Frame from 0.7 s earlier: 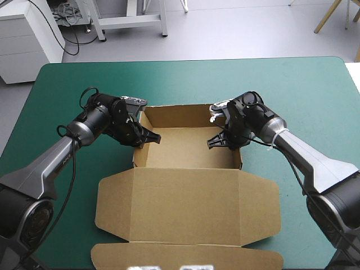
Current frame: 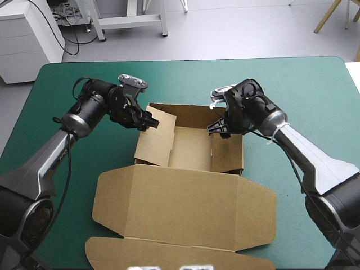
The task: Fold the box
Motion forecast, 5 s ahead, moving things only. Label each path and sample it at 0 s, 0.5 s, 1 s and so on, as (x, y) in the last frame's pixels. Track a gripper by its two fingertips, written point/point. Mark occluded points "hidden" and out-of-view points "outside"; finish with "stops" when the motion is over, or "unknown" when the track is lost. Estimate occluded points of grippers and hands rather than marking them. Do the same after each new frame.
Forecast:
brown cardboard box: (183, 195) (183, 195) (183, 195) (201, 191) (254, 178) (306, 166) (316, 169) stops
left gripper: (145, 129)/(142, 130) (121, 148)/(120, 150) (96, 167)/(98, 169) (81, 187)/(83, 189) (80, 208)/(82, 211) (79, 228)/(82, 230) stops
right gripper: (223, 138)/(228, 137) (225, 141)/(231, 140) (226, 145)/(234, 143) (227, 147)/(236, 145) outside outside outside outside outside (326, 169)/(330, 167) (317, 189)/(320, 186)

